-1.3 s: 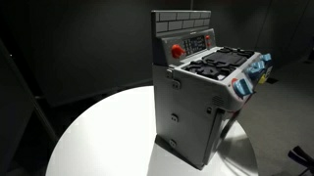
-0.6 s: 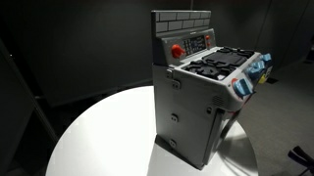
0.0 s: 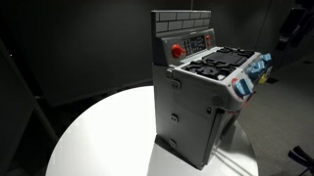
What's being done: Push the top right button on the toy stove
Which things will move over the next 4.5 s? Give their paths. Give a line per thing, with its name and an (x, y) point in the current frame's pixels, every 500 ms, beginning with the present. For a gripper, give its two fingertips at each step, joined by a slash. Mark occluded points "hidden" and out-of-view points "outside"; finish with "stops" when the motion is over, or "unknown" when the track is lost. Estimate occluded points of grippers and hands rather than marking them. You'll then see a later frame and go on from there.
black robot gripper: (279, 49)/(293, 46) (249, 42)/(266, 40) (231, 39)/(249, 38) (220, 39)/(238, 38) (214, 39)/(232, 38) (210, 39)/(227, 38) (212, 40)/(230, 39) (227, 37)/(246, 36) (248, 38)/(268, 35) (274, 40)/(292, 37)

